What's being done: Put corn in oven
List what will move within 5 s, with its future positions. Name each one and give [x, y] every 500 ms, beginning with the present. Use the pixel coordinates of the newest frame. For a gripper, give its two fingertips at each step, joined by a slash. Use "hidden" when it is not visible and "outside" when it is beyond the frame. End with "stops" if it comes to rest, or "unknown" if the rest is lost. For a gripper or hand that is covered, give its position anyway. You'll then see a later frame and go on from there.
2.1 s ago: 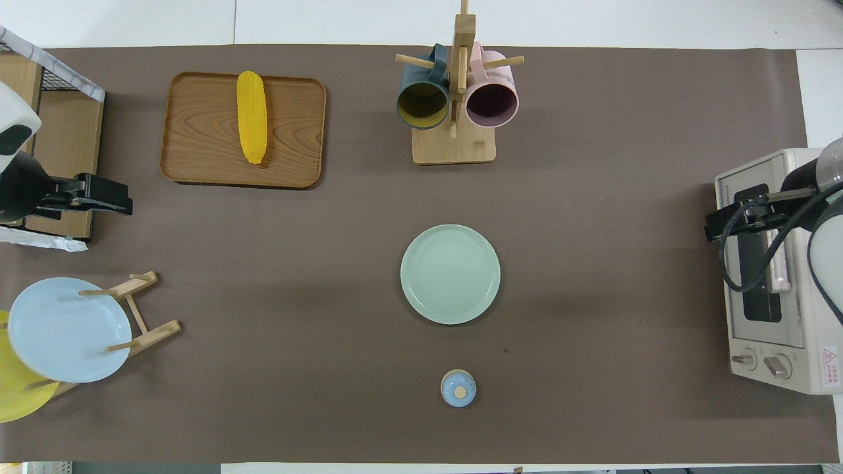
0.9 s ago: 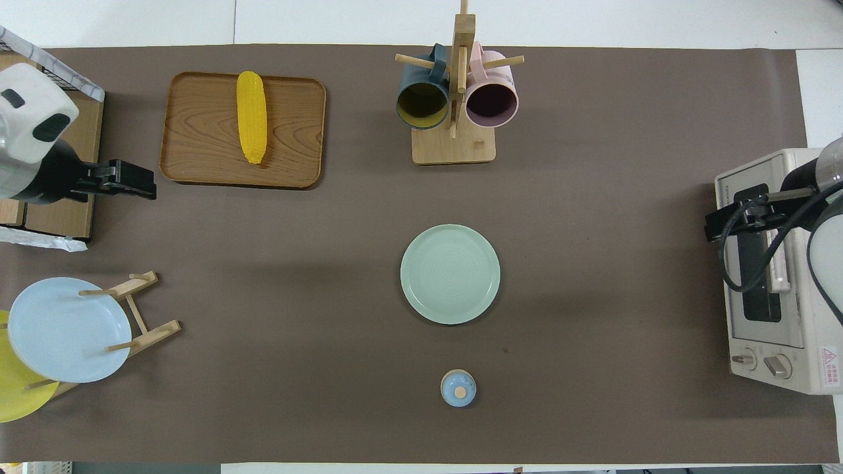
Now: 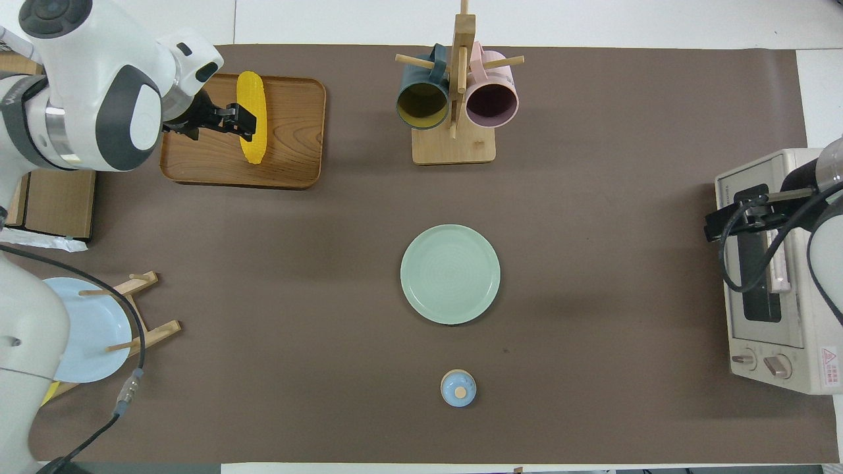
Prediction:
yellow corn cob: [252, 117] [252, 117] [252, 117] [252, 117] [255, 119] [259, 121] [335, 210] [425, 283] [452, 296] [453, 294] [461, 289]
toaster oven door: [757, 250] [757, 250] [757, 250] [757, 250] [757, 250] [757, 250] [753, 250] [730, 252] [710, 255] [693, 257] [684, 258]
robot's left gripper: [247, 132]/[197, 131] [261, 114]/[214, 112] [263, 107]/[218, 105] [270, 105]/[226, 104] [265, 107]/[240, 106] [273, 108]/[244, 108] [349, 196]/[318, 196] [441, 264]/[411, 266] [462, 273]/[434, 274] [468, 275]/[440, 276] [473, 269]/[426, 272]
robot's right gripper: [777, 224]/[711, 233] [776, 224]/[710, 233] [770, 213]/[752, 216] [771, 231]/[769, 232] [779, 244]/[777, 244] [776, 249]/[773, 249] [767, 249]/[764, 249] [711, 246]/[709, 246] [684, 246]/[682, 246] [651, 240]/[650, 240] [629, 245]/[629, 245]

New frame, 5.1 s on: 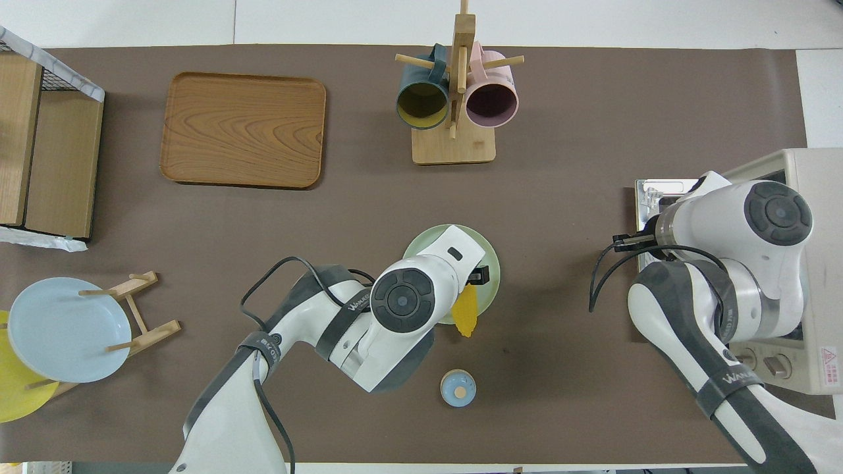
yellow corn cob: [462, 288] [454, 287] [460, 286] [460, 286] [460, 286] [460, 286] [460, 286] [466, 287] [497, 273] [542, 250] [613, 247]
light green plate: [450, 274] [450, 274] [450, 274] [450, 274] [450, 274] [450, 274] [450, 274] [455, 274] [486, 264] [532, 247] [609, 250]
robot's left gripper: [471, 267]/[425, 270] [427, 236]/[374, 241] [345, 198]/[288, 203] [259, 177]/[199, 181] [197, 179]/[135, 178] [127, 190]/[59, 187] [94, 196]/[24, 194] [88, 213]/[17, 210] [94, 224]/[24, 222] stops
robot's right gripper: [630, 245]/[628, 245] [647, 229]/[614, 233] [597, 238]/[548, 246] [519, 249]/[466, 254] [419, 253]/[368, 256] [418, 258]/[375, 262] [427, 276]/[391, 280] [415, 281]/[409, 282] [431, 274]/[430, 274] [470, 264]/[469, 264] [560, 257]/[558, 257]

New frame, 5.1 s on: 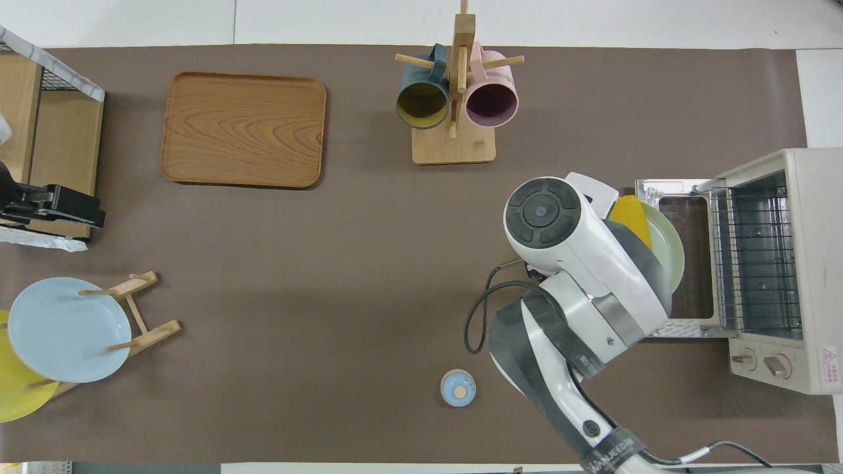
yellow corn cob: [634, 248] hidden hidden hidden hidden hidden hidden hidden [756, 252] stops
light green plate: [631, 253] hidden hidden [757, 253] [757, 253] [753, 253] [751, 254] hidden [750, 254] stops
robot's right gripper: [575, 264]/[573, 264] [644, 257]/[642, 258] [683, 262]/[682, 262] [713, 266]/[711, 267] [717, 267]/[713, 269] [723, 266]/[704, 272] [714, 260]/[696, 267] [645, 273]/[645, 273] [620, 295]/[620, 295] [629, 301]/[629, 301] [633, 303]/[632, 303]

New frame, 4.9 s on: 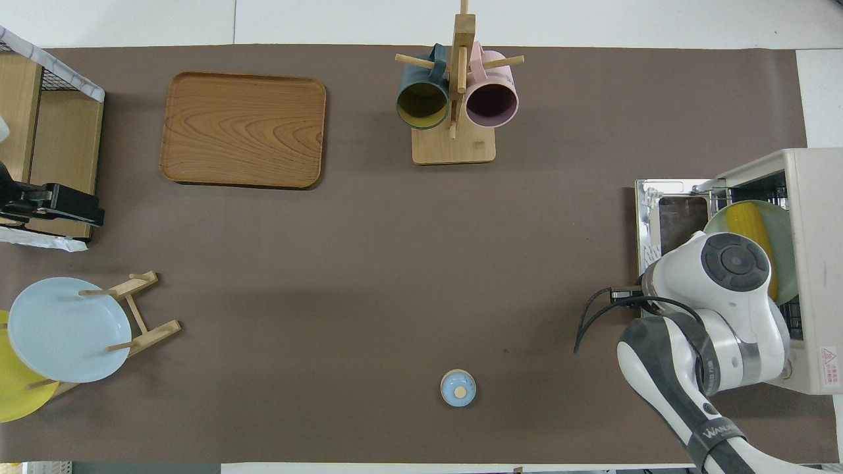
toaster oven door: [684, 258] [689, 257] [716, 254] [743, 251] [756, 250] stops
robot's right gripper: [633, 303]/[632, 303] [647, 300]/[646, 300] [700, 285]/[700, 285] [754, 277]/[753, 277] [774, 276]/[773, 276] [787, 255]/[775, 260] [781, 235]/[724, 255] [777, 236]/[712, 250] [767, 231]/[703, 242] [769, 226]/[703, 237] [773, 224]/[707, 235]

